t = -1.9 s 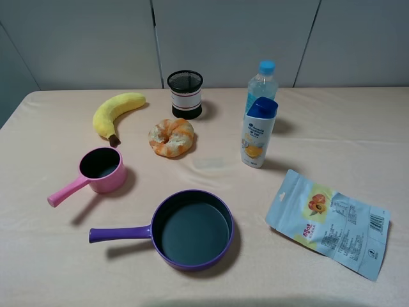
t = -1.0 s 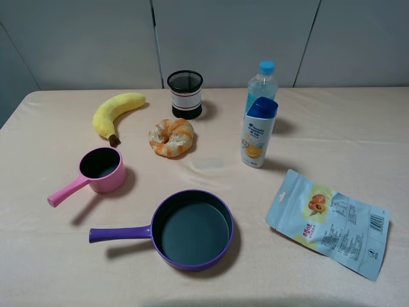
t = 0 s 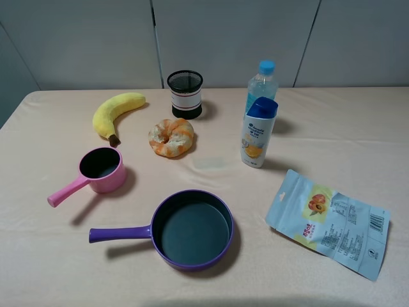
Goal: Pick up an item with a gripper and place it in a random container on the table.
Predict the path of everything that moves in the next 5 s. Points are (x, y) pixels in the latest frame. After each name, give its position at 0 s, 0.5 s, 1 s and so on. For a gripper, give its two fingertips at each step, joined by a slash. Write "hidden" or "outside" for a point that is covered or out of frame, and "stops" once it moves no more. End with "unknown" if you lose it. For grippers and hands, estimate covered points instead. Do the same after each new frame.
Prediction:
black robot gripper: outside outside (359, 70)/(390, 55) (313, 98)/(343, 80) (287, 102)/(314, 83) (263, 107)/(287, 89) (248, 124)/(271, 104) (244, 136)/(268, 114) (248, 135)/(266, 118) (254, 132)/(265, 121) (258, 130)/(267, 121)

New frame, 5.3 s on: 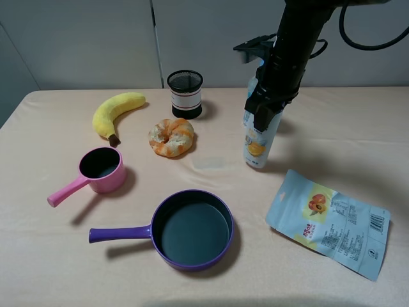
white shampoo bottle with blue cap: (263, 132) (265, 131) (257, 113) (239, 94) (212, 109) (189, 141) (194, 185) (195, 202) (194, 208) (192, 208) (190, 208)
black robot gripper: (259, 129)/(268, 120) (260, 127)/(271, 117) (251, 107)/(264, 98) (232, 90)/(246, 81) (205, 106)/(220, 96) (180, 139)/(197, 128) (186, 187)/(202, 173) (188, 206)/(204, 193) (187, 214)/(205, 200) (184, 219)/(209, 200) (179, 228)/(215, 200)

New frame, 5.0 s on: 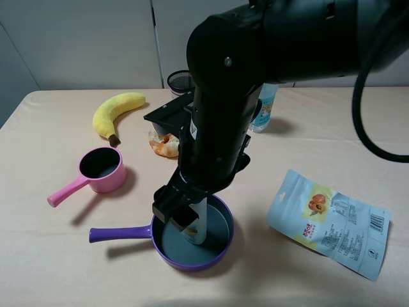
black robot gripper: (179, 228)/(215, 200) (194, 223)/(225, 207) (243, 180)/(285, 170) (312, 122)/(360, 107) (365, 98)/(397, 82) (403, 88)/(408, 74) outside outside outside outside outside

